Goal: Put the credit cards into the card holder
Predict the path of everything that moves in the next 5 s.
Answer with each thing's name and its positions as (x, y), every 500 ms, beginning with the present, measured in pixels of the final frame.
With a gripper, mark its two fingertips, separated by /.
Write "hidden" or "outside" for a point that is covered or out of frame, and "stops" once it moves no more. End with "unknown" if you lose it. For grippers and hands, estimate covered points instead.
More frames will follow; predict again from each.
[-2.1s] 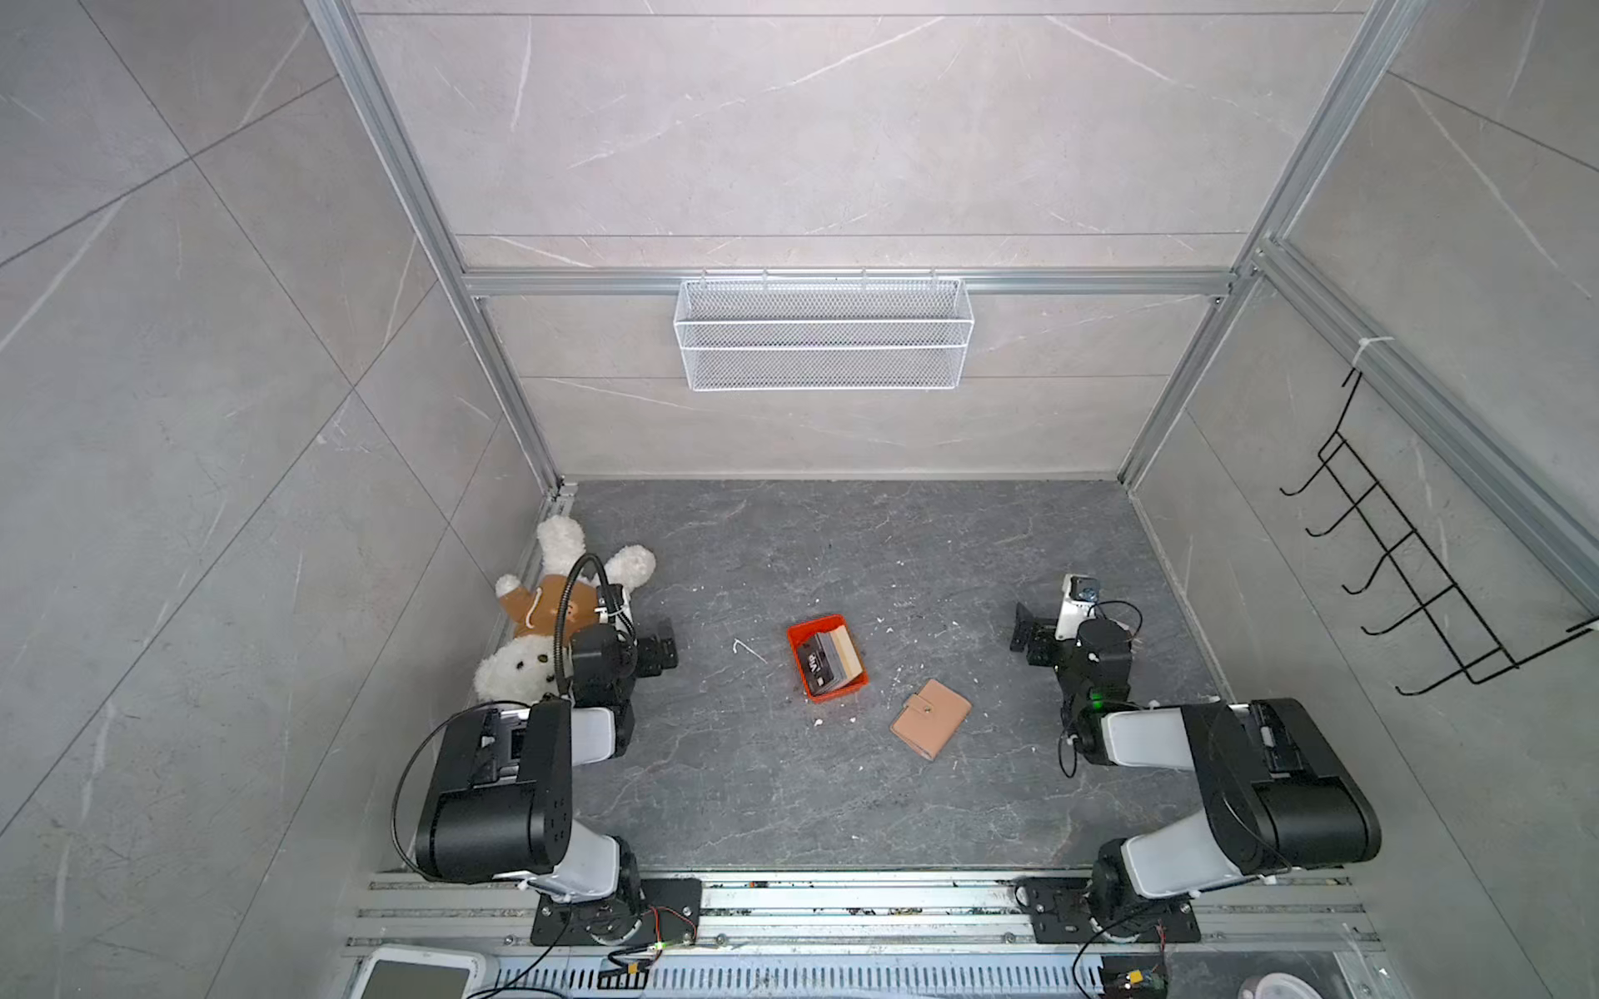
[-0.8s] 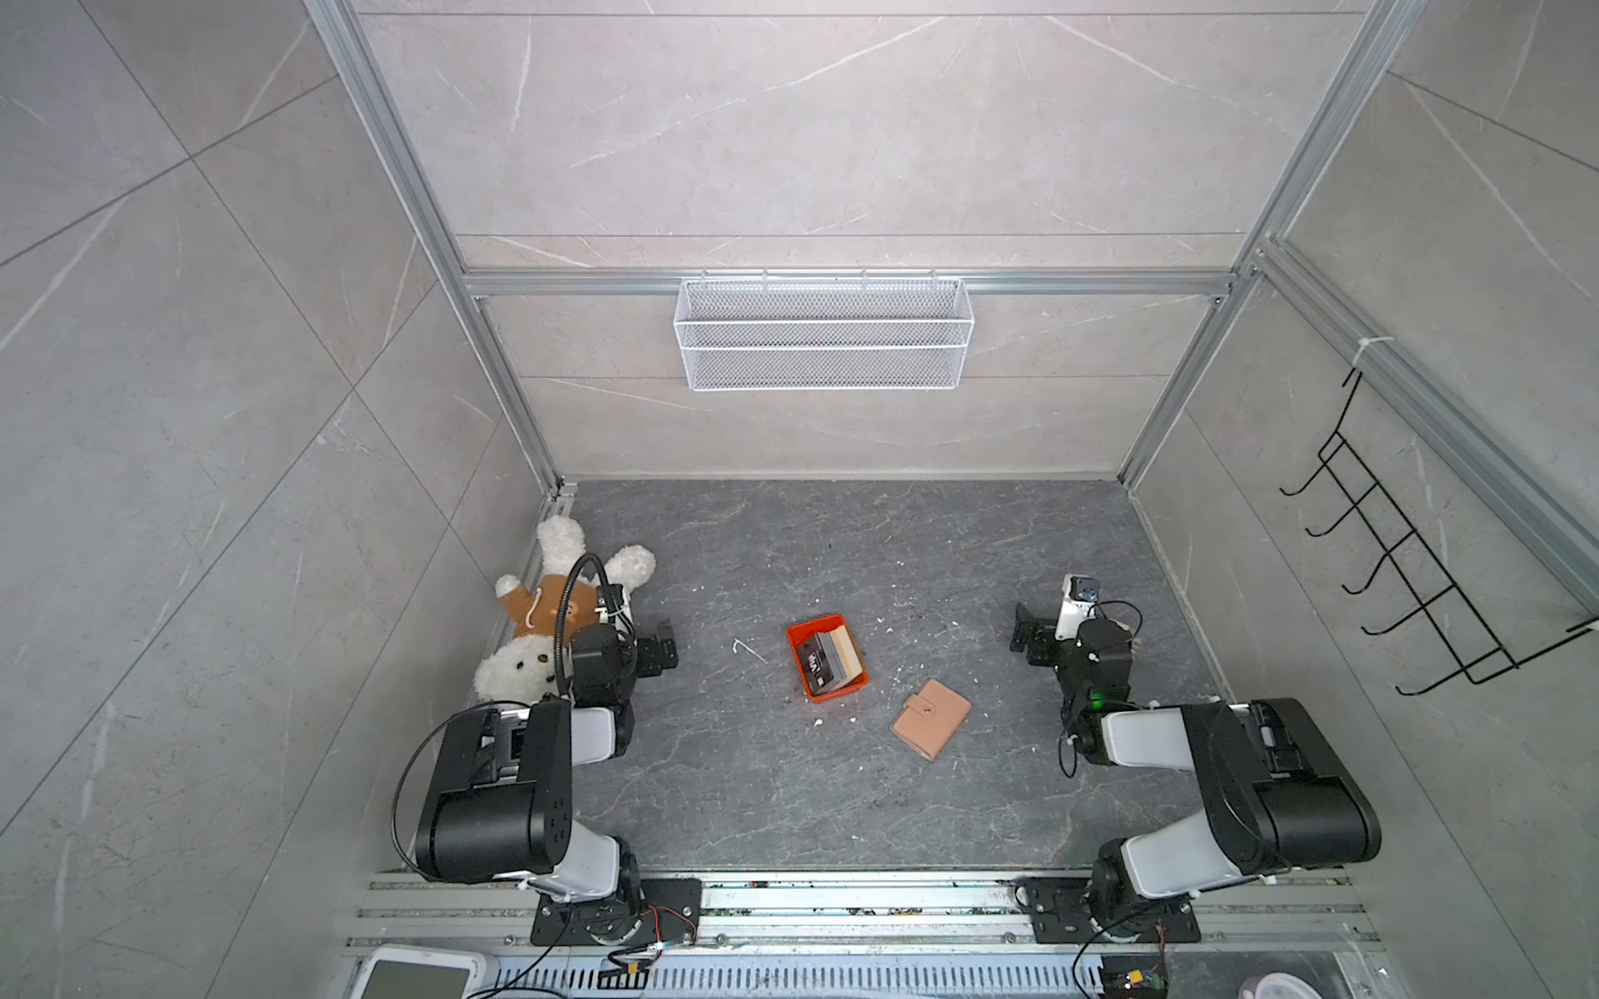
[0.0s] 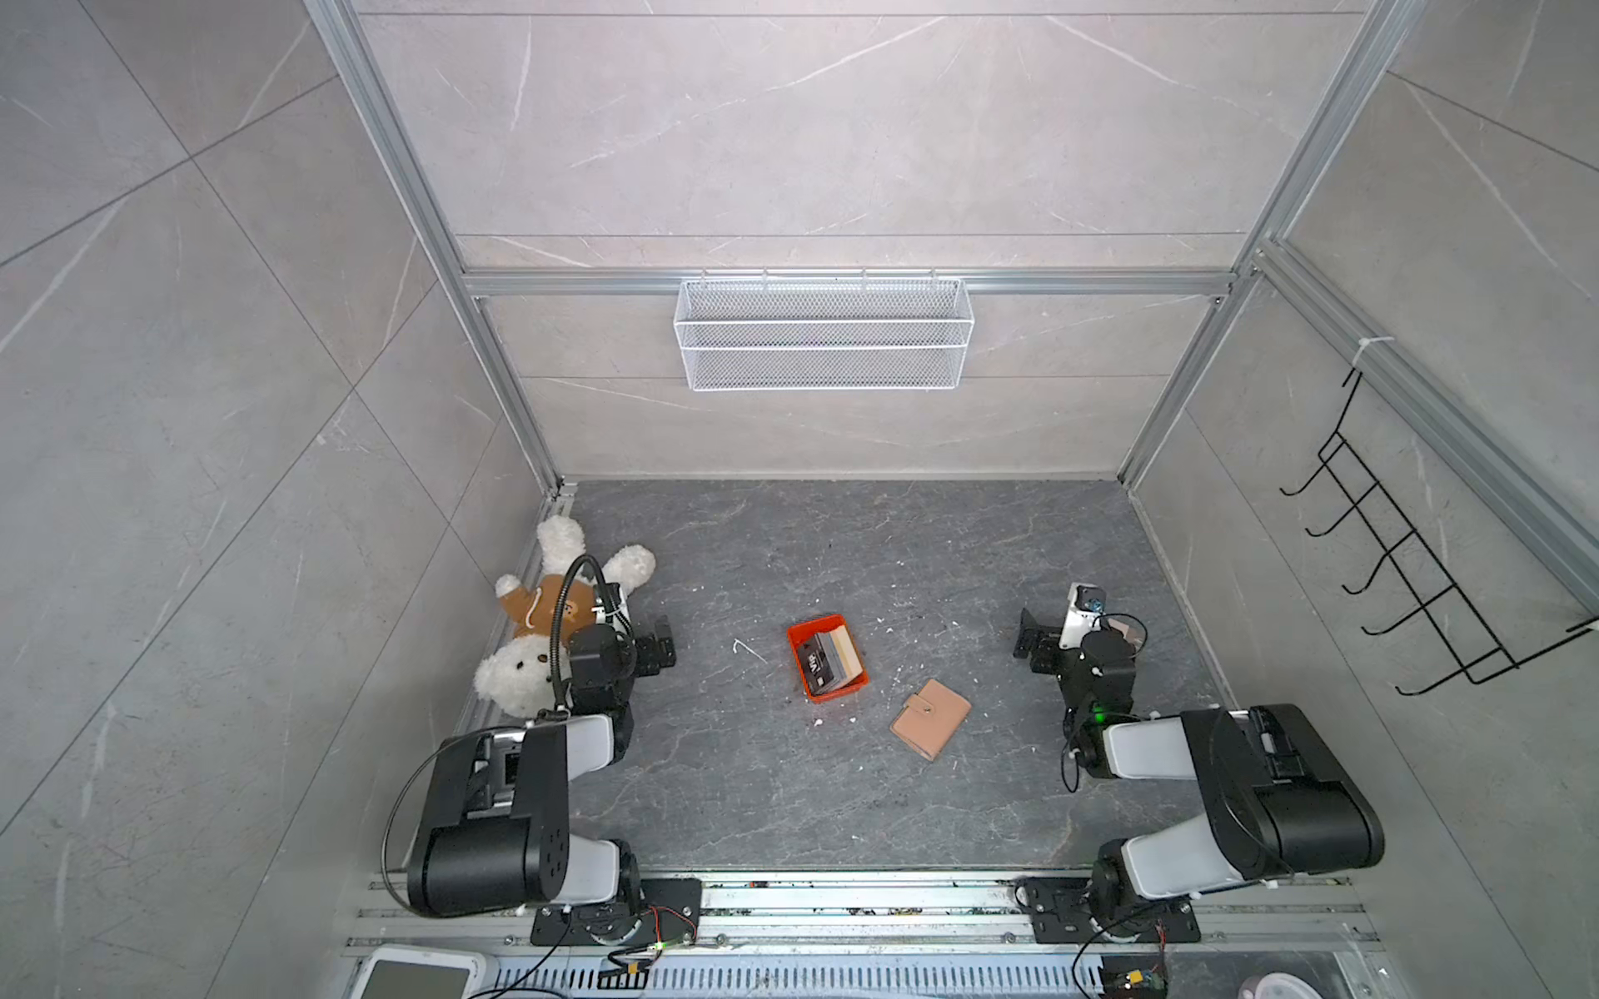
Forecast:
tan leather card holder: (932, 719) (932, 719) (932, 719) (932, 719) (931, 719) (929, 717) (922, 697) (924, 680) stops
left gripper: (675, 659)/(670, 637) (719, 658)/(713, 628) (792, 687)/(790, 657) (826, 693)/(823, 655) (833, 700)/(830, 663) (837, 702)/(835, 667) (837, 702)/(835, 667) (837, 702)/(835, 667) (841, 709)/(843, 676) (846, 715)/(851, 685) (854, 716)/(859, 689)
right gripper: (1014, 657)/(1022, 617) (1007, 650)/(1012, 608) (962, 689)/(954, 649) (969, 756)/(957, 723) (946, 768)/(933, 747) (914, 764)/(902, 747) (890, 732)/(879, 714) (871, 669)/(863, 651) (895, 659)/(888, 643) (918, 657)/(911, 642) (927, 672)/(919, 660)

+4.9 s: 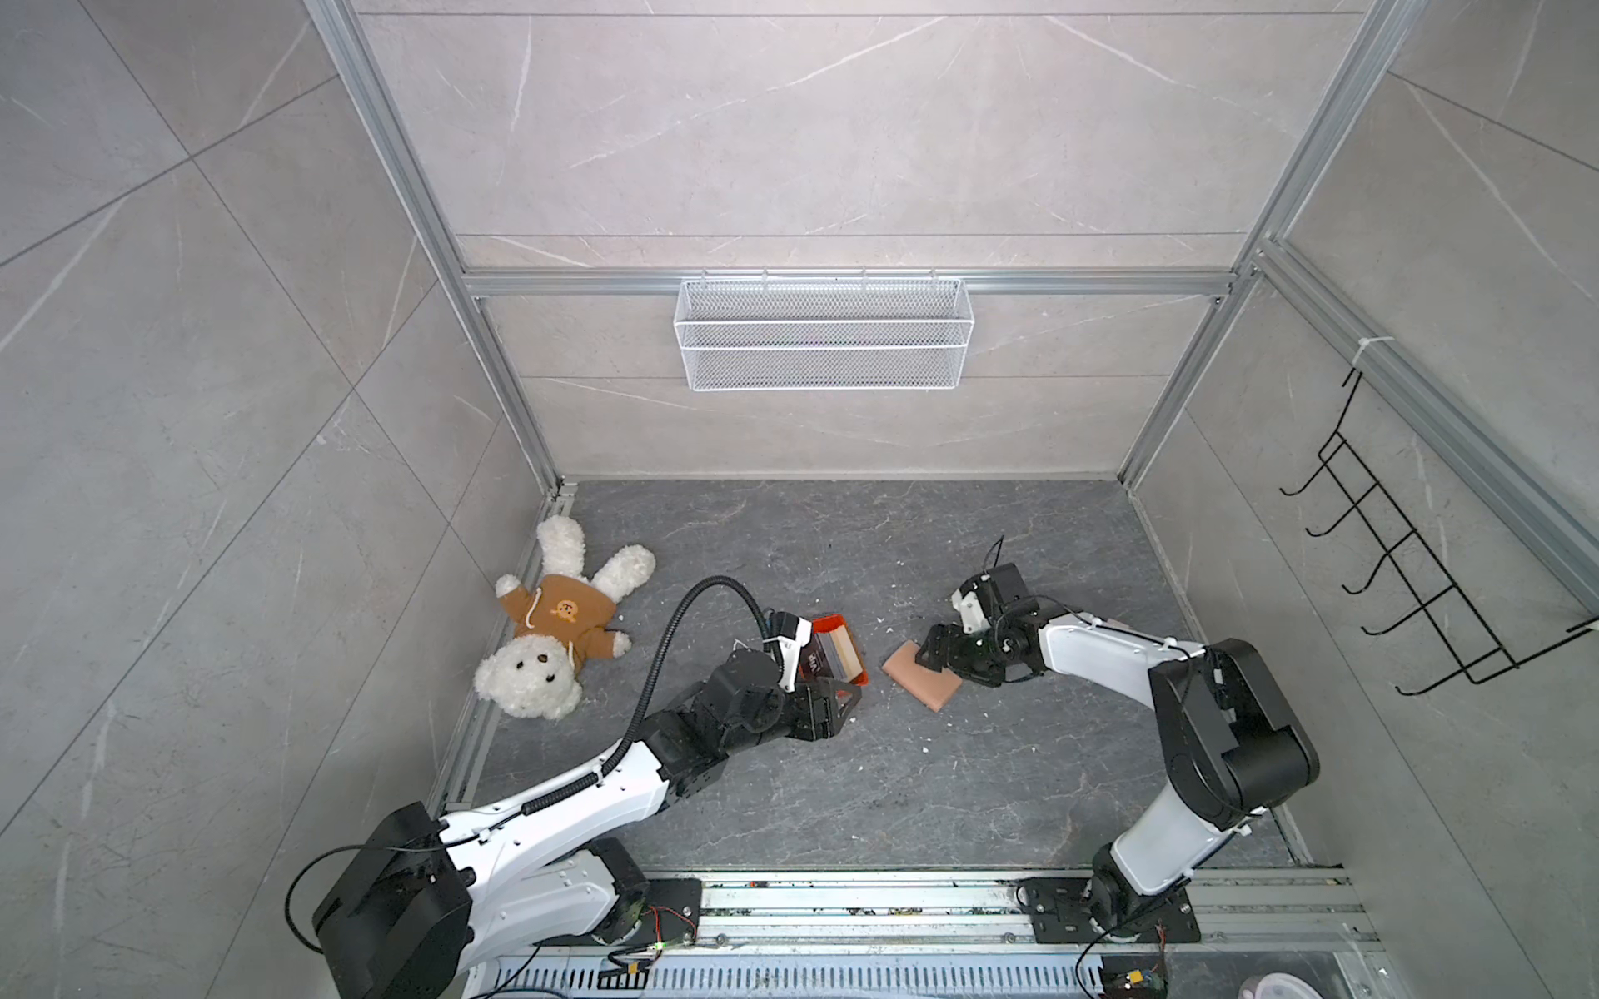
tan leather card holder: (922, 674) (919, 674) (922, 674) (922, 674) (926, 683) (930, 693) (934, 703) stops
left gripper: (852, 717)/(857, 689) (867, 714)/(872, 689) (891, 701)/(893, 684) (912, 692)/(910, 677) (918, 694)/(916, 680) (922, 696)/(920, 683) (926, 699)/(924, 686) (930, 701)/(927, 690) stops
right gripper: (924, 667)/(917, 654) (942, 707)/(934, 694) (951, 682)/(943, 668) (935, 661)/(928, 648) (940, 674)/(933, 662) (947, 688)/(941, 676) (954, 702)/(948, 690) stops

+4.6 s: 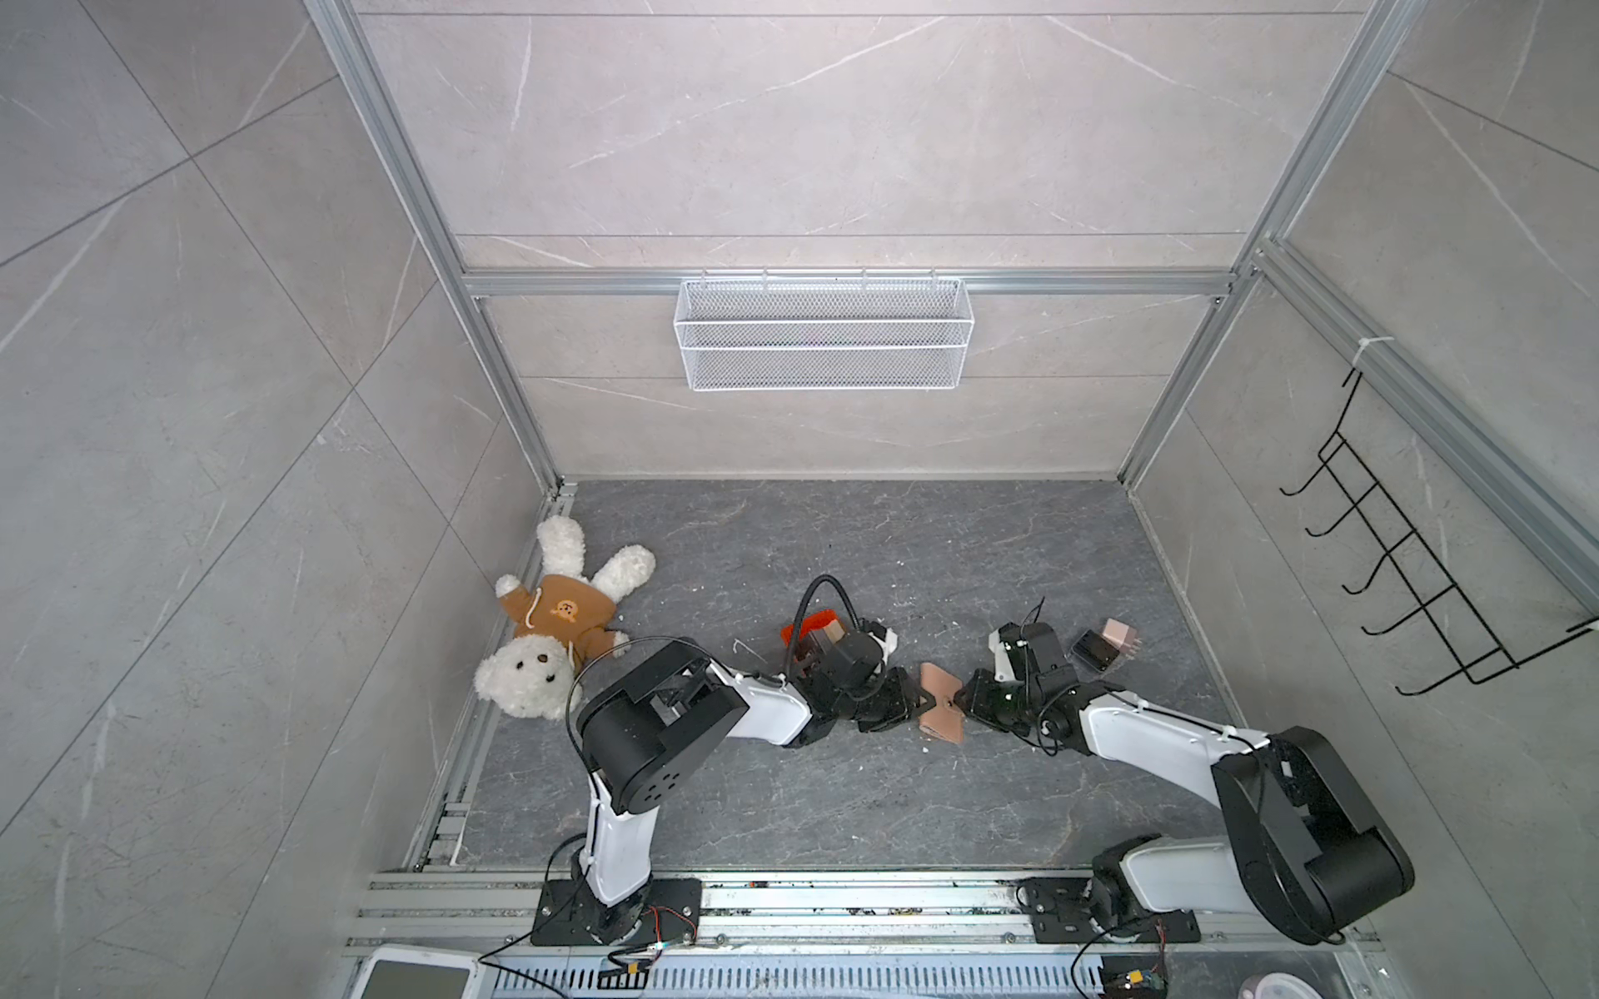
left gripper: (934, 704)/(932, 697) (932, 709)/(930, 700) (929, 714)/(929, 703) (927, 719)/(927, 707) (921, 715)/(921, 703) (914, 717)/(914, 705) stops
right gripper: (959, 707)/(954, 697) (956, 705)/(951, 694) (953, 703)/(948, 692) (949, 702)/(944, 689) (935, 704)/(930, 691) (925, 707)/(921, 695) stops

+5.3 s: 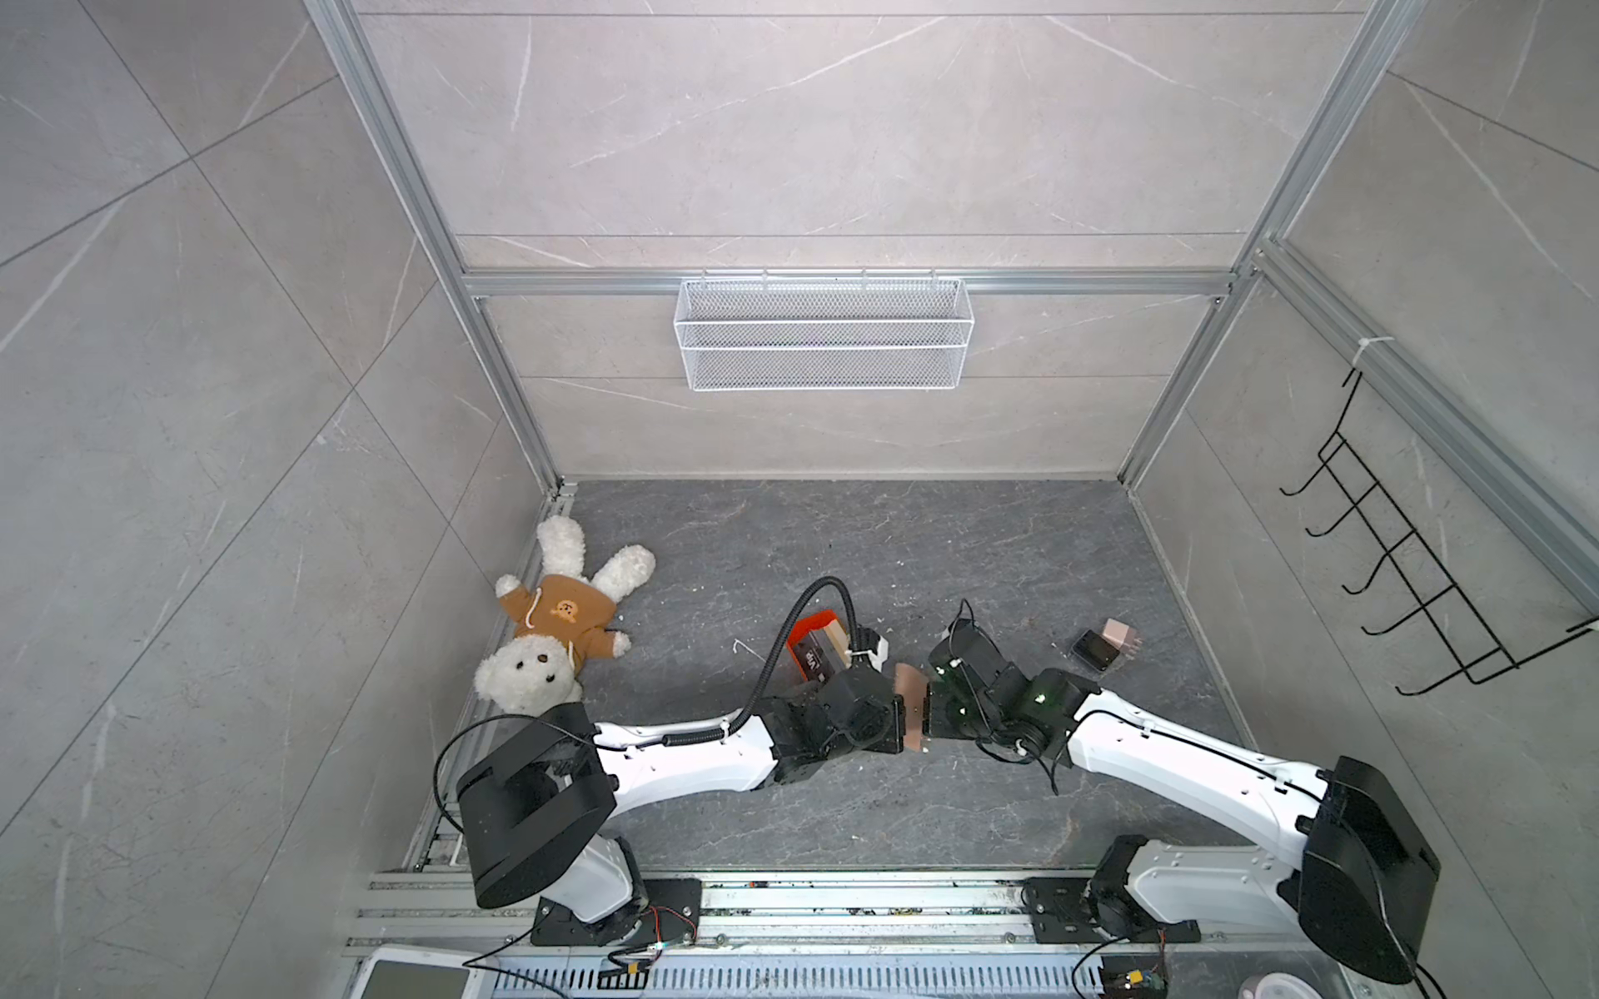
tan leather card holder: (909, 707) (907, 709) (897, 722) (887, 729) (877, 735) (868, 740) stops
left gripper: (904, 724)/(904, 712) (902, 724)/(902, 712) (889, 739)/(887, 726) (883, 743)/(881, 732) (878, 745)/(876, 734) (871, 747)/(869, 737) (855, 748)/(853, 738) (840, 749)/(837, 739) stops
right gripper: (922, 717)/(922, 704) (922, 717)/(922, 704) (918, 725)/(918, 713) (909, 730)/(908, 717) (900, 734)/(898, 721) (892, 737)/(890, 725) (893, 741)/(890, 728) stops

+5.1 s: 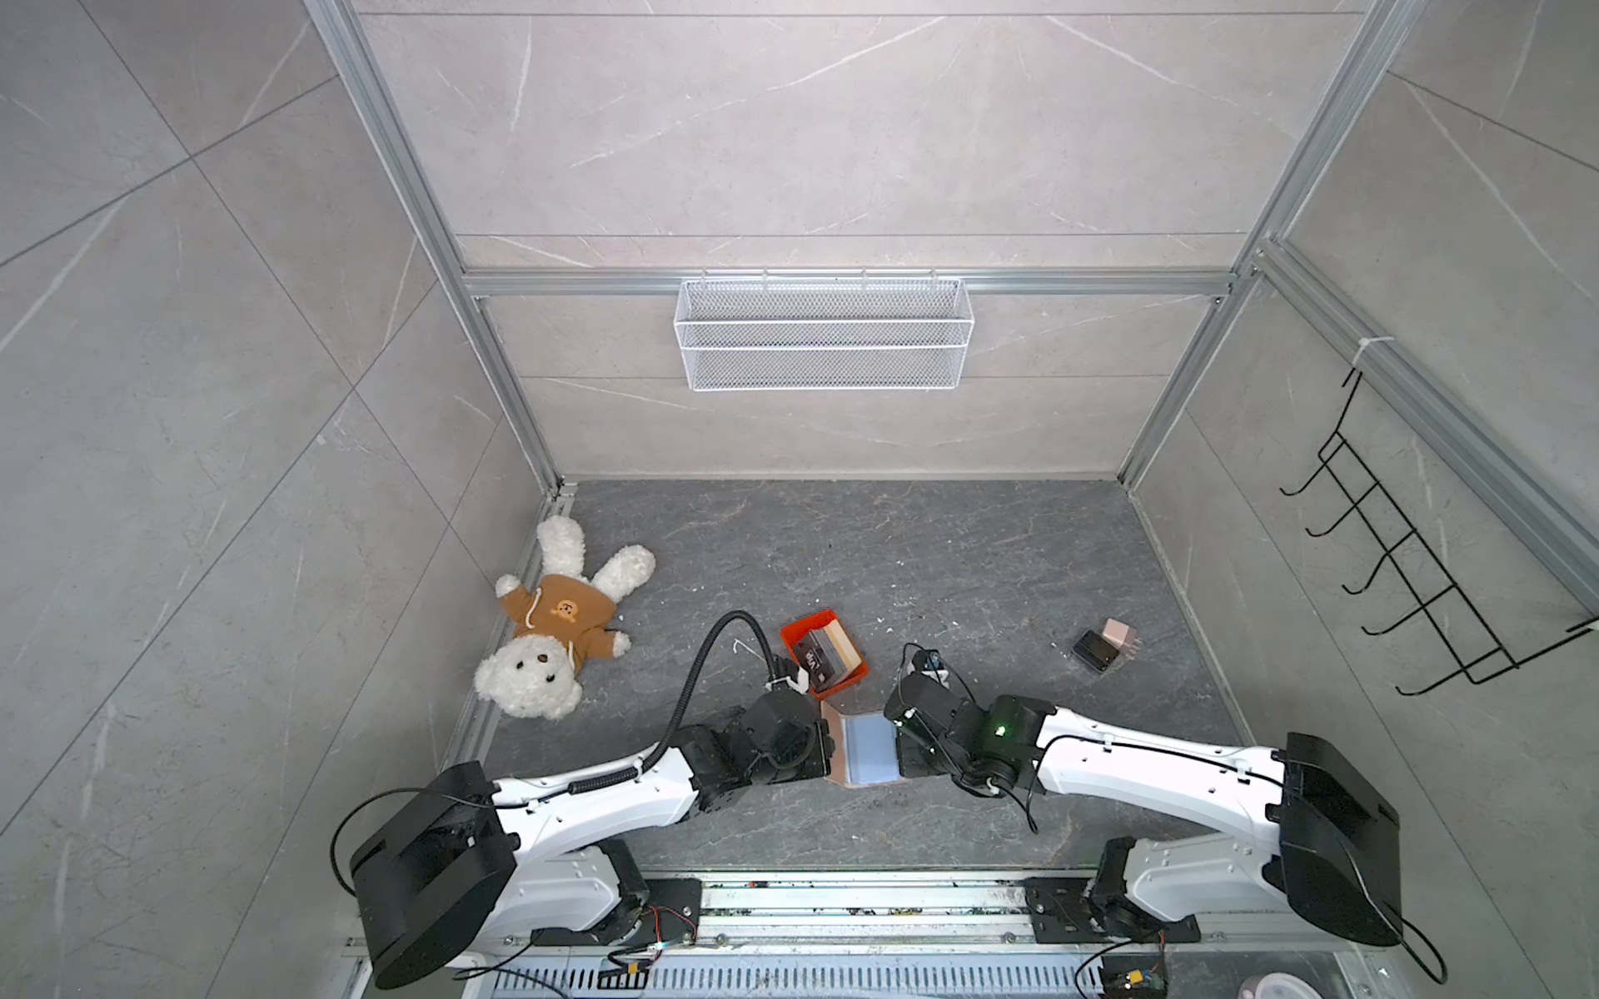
left gripper: (832, 749)/(830, 739) (821, 754)/(818, 744) (812, 761)/(809, 751) (810, 767)/(808, 757) (809, 769)/(807, 759) (810, 769)/(808, 759) (812, 769)/(809, 759) (812, 769)/(809, 759) (813, 772)/(811, 762) (817, 777)/(814, 767) (820, 783)/(817, 773)
right gripper: (899, 752)/(897, 739) (900, 756)/(898, 746) (900, 760)/(900, 750) (890, 765)/(890, 755) (872, 764)/(867, 749) stops

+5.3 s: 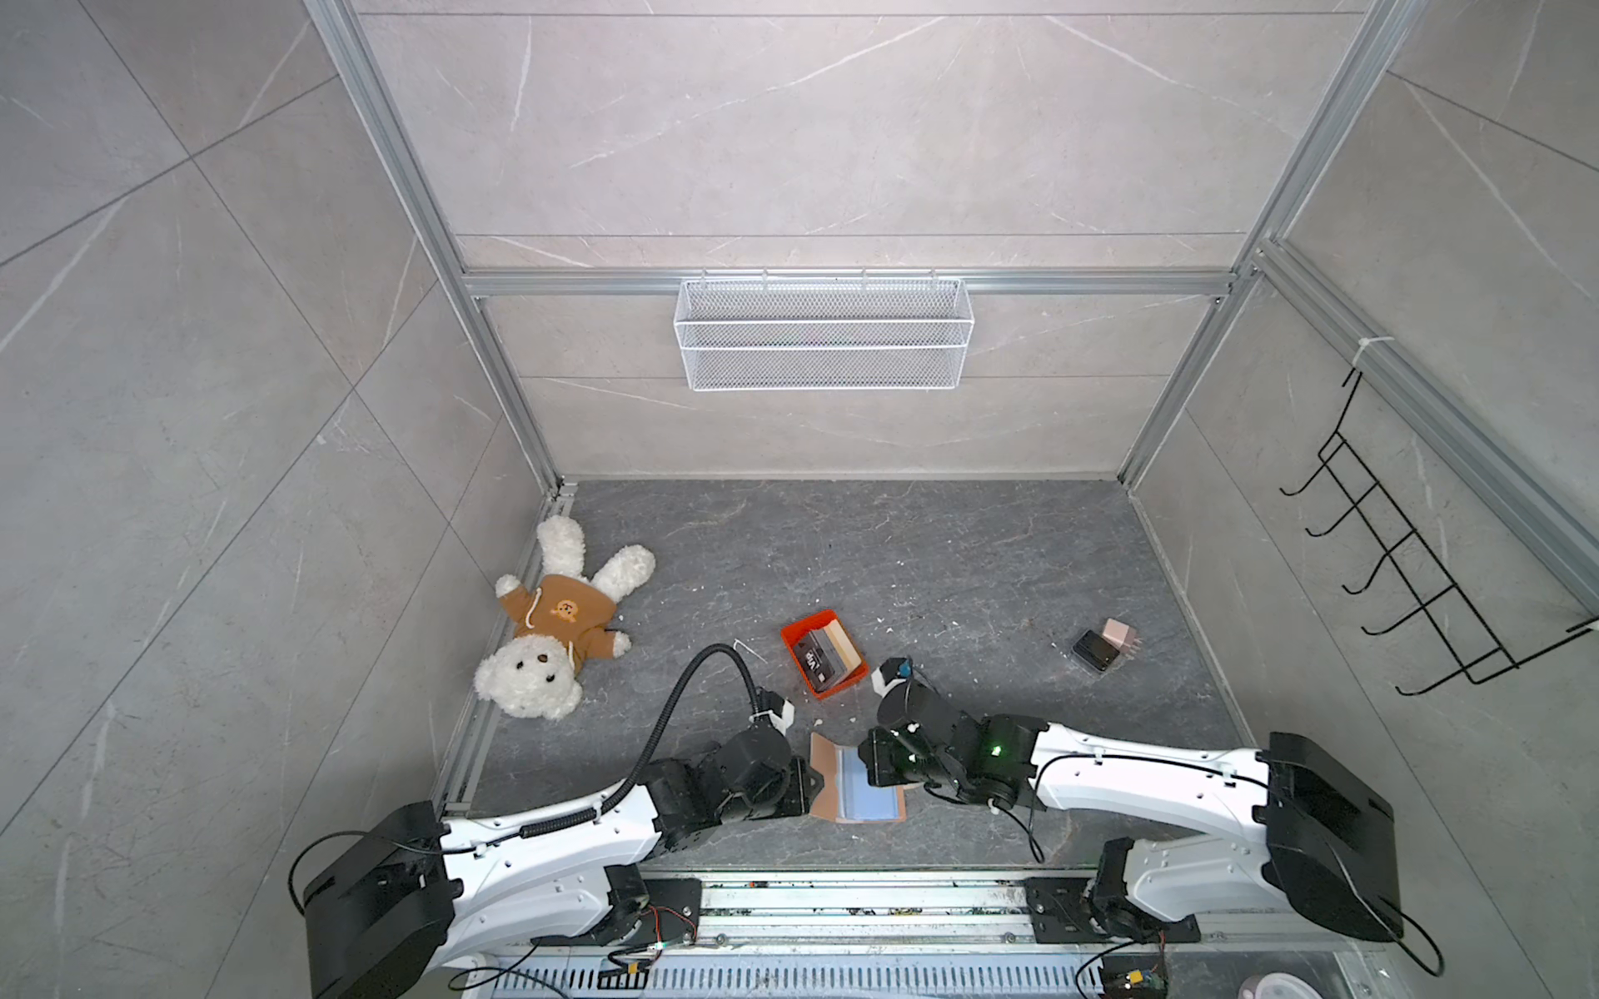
right gripper: (867, 767)/(859, 749) (836, 782)/(831, 767) (832, 784)/(827, 769) (844, 780)/(838, 765) (859, 774)/(852, 759) (857, 778)/(850, 763) (870, 774)/(863, 759) (876, 776)/(869, 760) stops

